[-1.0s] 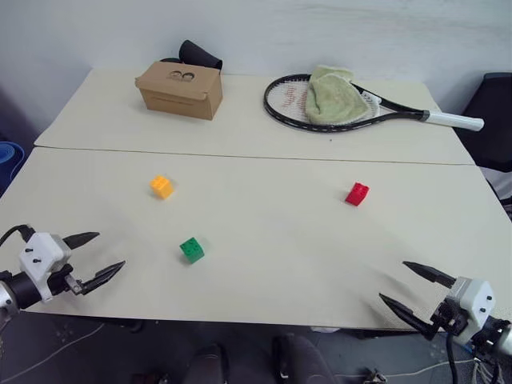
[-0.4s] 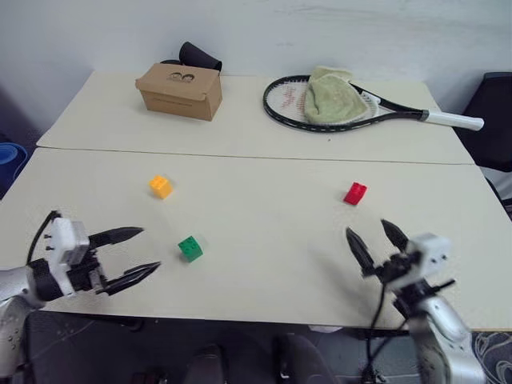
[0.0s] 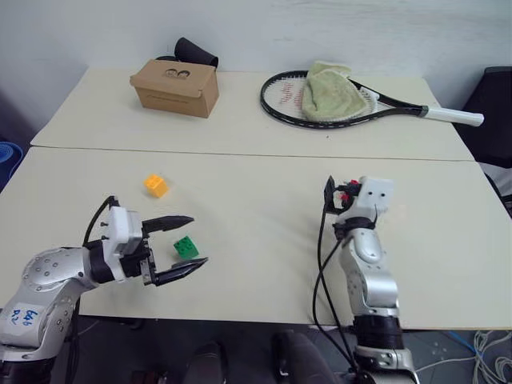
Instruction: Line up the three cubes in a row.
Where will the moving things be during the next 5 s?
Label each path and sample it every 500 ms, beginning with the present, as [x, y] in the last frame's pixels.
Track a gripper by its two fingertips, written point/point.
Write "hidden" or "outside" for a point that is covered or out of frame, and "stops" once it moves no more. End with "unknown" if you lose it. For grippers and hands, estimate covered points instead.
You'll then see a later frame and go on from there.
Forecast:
red toy brick: [350, 190] [343, 191] [333, 166] [293, 231] [291, 234] [295, 235] [296, 236] [298, 235] stops
green toy brick: [186, 249] [182, 250] [182, 250] [183, 250] [184, 249] [187, 249] [188, 249] [192, 242] [218, 233] [240, 229] [250, 227]
left gripper: [194, 219]/[209, 258] [196, 224]/[210, 263] [192, 221]/[209, 259] [182, 232]/[198, 270] [151, 241]/[171, 275] [87, 267]/[115, 288] [175, 227]/[193, 256] [190, 237]/[204, 248] [217, 227]/[227, 242] [240, 222]/[247, 239] [243, 219]/[248, 238]
right gripper: [358, 182]/[330, 176] [352, 186]/[333, 185] [343, 162]/[323, 159] [284, 220]/[284, 240] [292, 215]/[289, 243] [329, 206]/[323, 248] [331, 220]/[329, 266] [332, 228]/[330, 274] [345, 233]/[341, 278] [354, 237]/[346, 283] [356, 239]/[346, 284]

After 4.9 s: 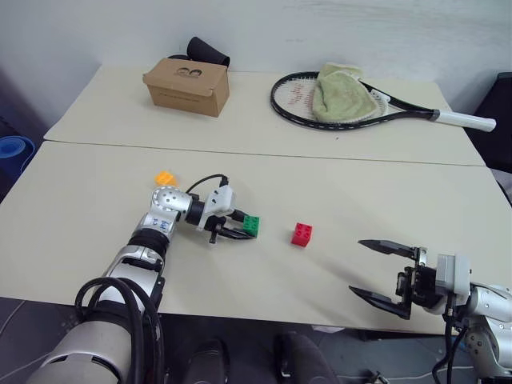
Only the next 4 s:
yellow toy brick: [166, 182] [163, 183] [160, 184] [160, 185] [156, 184] [161, 188] [194, 219] [203, 224] [201, 226]
left gripper: [251, 218]/[255, 237] [213, 223]/[222, 244] [174, 227]/[188, 252] [87, 251]/[122, 262] [131, 196]/[159, 205] [157, 179]/[176, 189] [197, 210]/[203, 227] [207, 215]/[210, 235] [205, 210]/[203, 239]
right gripper: [358, 242]/[348, 286] [349, 231]/[340, 275] [341, 220]/[331, 264] [334, 207]/[321, 249] [330, 200]/[314, 241] [331, 201]/[313, 242] [339, 212]/[323, 254] [350, 218]/[335, 260] [355, 220]/[338, 263]

